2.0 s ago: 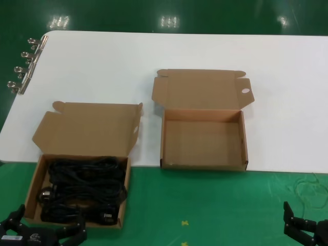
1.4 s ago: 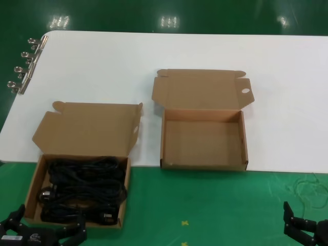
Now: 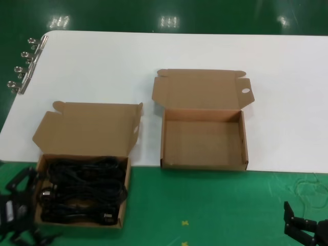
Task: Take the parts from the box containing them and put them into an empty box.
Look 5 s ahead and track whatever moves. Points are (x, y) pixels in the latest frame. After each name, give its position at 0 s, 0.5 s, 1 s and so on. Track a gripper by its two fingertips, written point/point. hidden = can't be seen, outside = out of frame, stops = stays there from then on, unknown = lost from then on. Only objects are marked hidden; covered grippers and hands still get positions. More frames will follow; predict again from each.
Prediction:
black coiled power cable: (87, 193) (87, 193) (87, 193) (87, 193) (87, 193) (87, 194) (96, 175) (146, 161) (195, 148) (207, 141) (198, 146)
left gripper: (46, 175)/(60, 235) (65, 171)/(70, 228) (83, 167)/(80, 220) (97, 166)/(88, 212) (91, 177)/(86, 204) (85, 188)/(84, 197) (92, 170)/(91, 177) (141, 156)/(139, 162) (190, 141)/(188, 147) (201, 134)/(200, 140) (197, 126)/(196, 137)

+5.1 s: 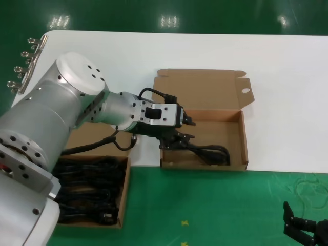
left gripper: (195, 124)/(194, 137) (212, 121)/(206, 157) (208, 116)/(203, 166) (182, 131)/(202, 173) (152, 147)/(190, 180) (113, 164)/(162, 186) (67, 187)/(122, 201) (44, 197)/(98, 207) (37, 200)/(92, 210) (33, 201)/(89, 211) (29, 202)/(86, 213)

